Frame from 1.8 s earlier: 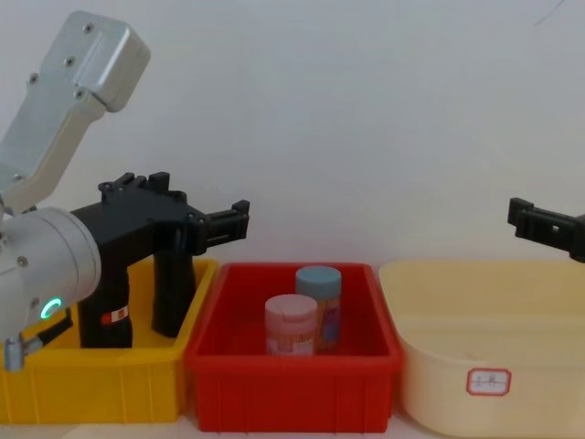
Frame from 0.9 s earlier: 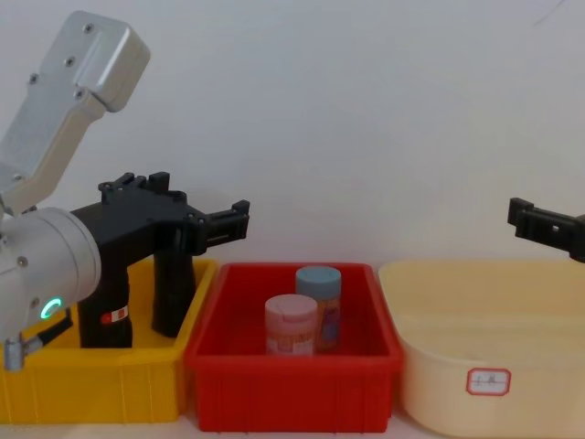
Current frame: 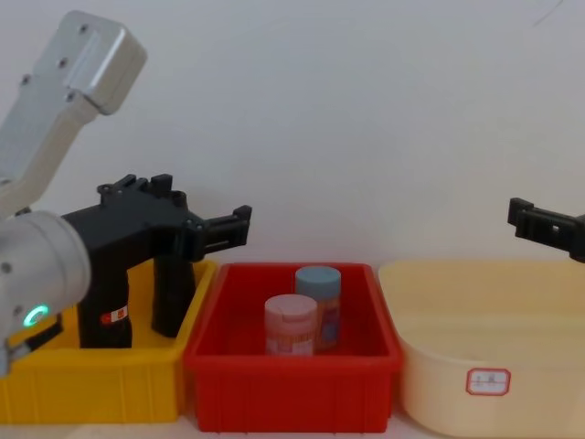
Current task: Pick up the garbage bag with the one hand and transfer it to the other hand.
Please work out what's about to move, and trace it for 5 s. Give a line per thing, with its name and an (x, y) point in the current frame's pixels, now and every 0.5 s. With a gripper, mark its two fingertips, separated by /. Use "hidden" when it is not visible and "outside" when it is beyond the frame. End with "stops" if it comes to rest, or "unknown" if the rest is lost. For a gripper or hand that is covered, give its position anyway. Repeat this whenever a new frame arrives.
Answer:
black garbage bag roll with red label: (101, 296) (101, 296) (101, 296) (101, 296) (101, 296) (101, 296) (102, 296) (108, 295) (115, 294) (122, 278) (150, 173)
robot's left gripper: (169, 183)/(244, 216) (91, 212)/(164, 249) (34, 232)/(104, 269) (26, 248)/(92, 280) (43, 260)/(108, 288) (71, 256)/(133, 281) (97, 254)/(157, 279) (108, 253)/(164, 277) (122, 258)/(154, 271) (130, 248)/(156, 259) (142, 156)/(168, 164)

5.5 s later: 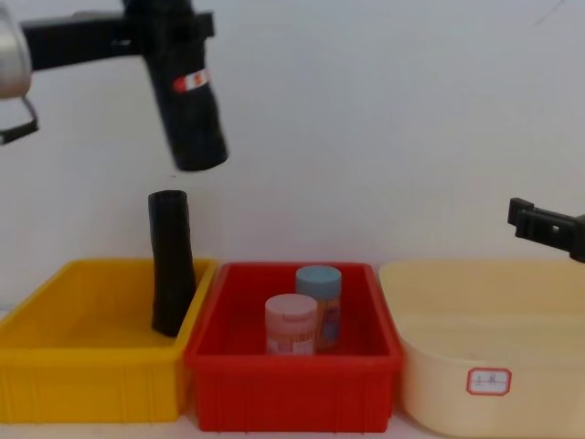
black garbage bag roll with red label: (179, 62) (269, 72) (335, 88) (348, 97) (380, 111) (398, 111) (400, 98) (398, 95) (404, 101) (413, 100) (415, 96)
robot's left gripper: (184, 16)/(212, 19) (290, 8)/(320, 6) (346, 41)/(376, 42) (358, 50)/(389, 51) (391, 69)/(423, 69) (410, 72)/(443, 72) (419, 54)/(453, 52) (417, 47)/(450, 45) (425, 59)/(458, 59) (436, 51)/(470, 50) (438, 47)/(473, 45)
robot's right gripper: (511, 206)/outside (511, 206)/outside (513, 203)/outside (493, 187)/(571, 173) (423, 165)/(493, 150) (372, 156)/(439, 139) (351, 161)/(416, 143) (349, 164)/(414, 145) (350, 152)/(414, 136) (339, 157)/(402, 143) (340, 158)/(388, 148)

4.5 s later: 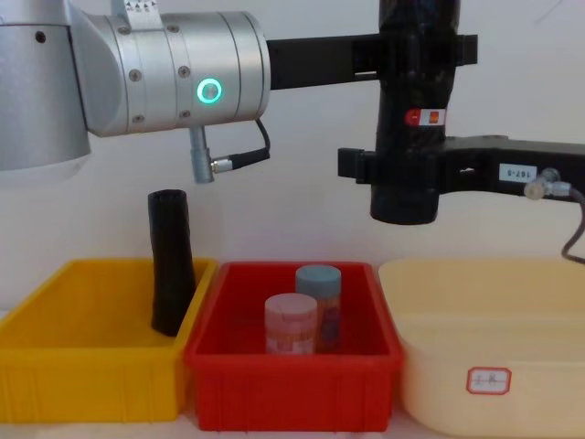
black garbage bag roll with red label: (413, 100) (415, 96) (414, 96) (431, 89) (465, 113) (498, 137) (523, 178) (497, 273) (480, 323) (469, 333) (471, 333)
robot's left gripper: (436, 51)/(470, 50) (438, 47)/(473, 45) (439, 46)/(476, 43) (423, 48)/(495, 43) (400, 42)/(476, 32) (351, 34)/(421, 20) (281, 41)/(348, 32) (211, 62)/(280, 60) (155, 80)/(226, 84) (140, 91)/(212, 97) (127, 151)/(196, 160)
robot's right gripper: (339, 157)/(402, 143) (340, 158)/(388, 148) (345, 158)/(380, 151) (363, 143)/(396, 138) (400, 140)/(432, 139) (434, 180)/(466, 180) (464, 227)/(496, 227) (474, 244)/(514, 244) (468, 250)/(529, 248) (469, 251)/(531, 250) (433, 244)/(494, 241)

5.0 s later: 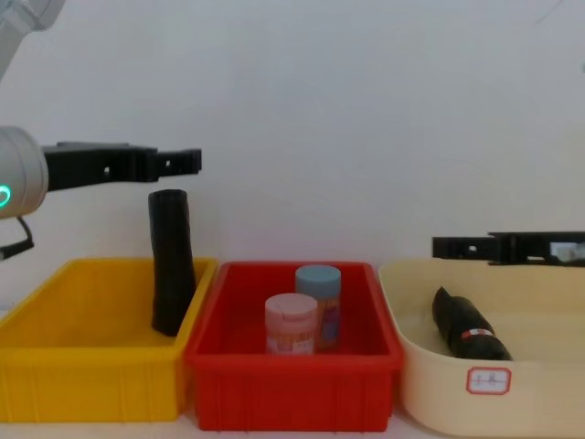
toothpick jar with pink lid: (291, 336) (291, 336) (291, 336) (291, 336) (291, 336) (291, 336) (291, 336) (289, 336) (283, 339) (281, 338) (299, 298)
robot's left gripper: (127, 151)/(196, 160) (118, 177)/(185, 187) (114, 184)/(182, 195) stops
robot's right gripper: (433, 244)/(494, 241) (370, 244)/(427, 236) (318, 263)/(373, 251) (305, 279)/(357, 265) (289, 294)/(340, 276) (273, 311)/(323, 290) (259, 316)/(309, 298) (247, 321)/(297, 304) (249, 322)/(284, 310) (249, 322)/(282, 311) (266, 275)/(300, 268)

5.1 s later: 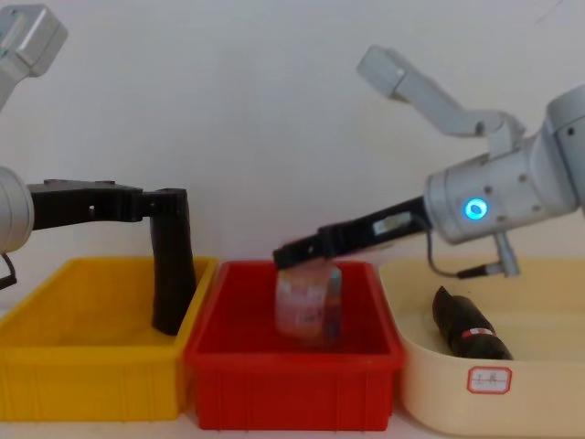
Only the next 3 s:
toothpick jar with pink lid: (303, 288) (370, 198) (471, 183) (530, 285) (555, 322) stops
robot's left gripper: (113, 187)/(180, 198) (113, 187)/(180, 198) (113, 187)/(180, 198) (113, 187)/(180, 198) (113, 187)/(180, 198) (132, 173)/(198, 182) (190, 144)/(254, 147)
robot's right gripper: (274, 258)/(308, 251) (345, 165)/(381, 163) (447, 142)/(486, 140) (510, 184)/(553, 182) (522, 202)/(583, 198) (515, 190)/(578, 186) (478, 158)/(543, 154)

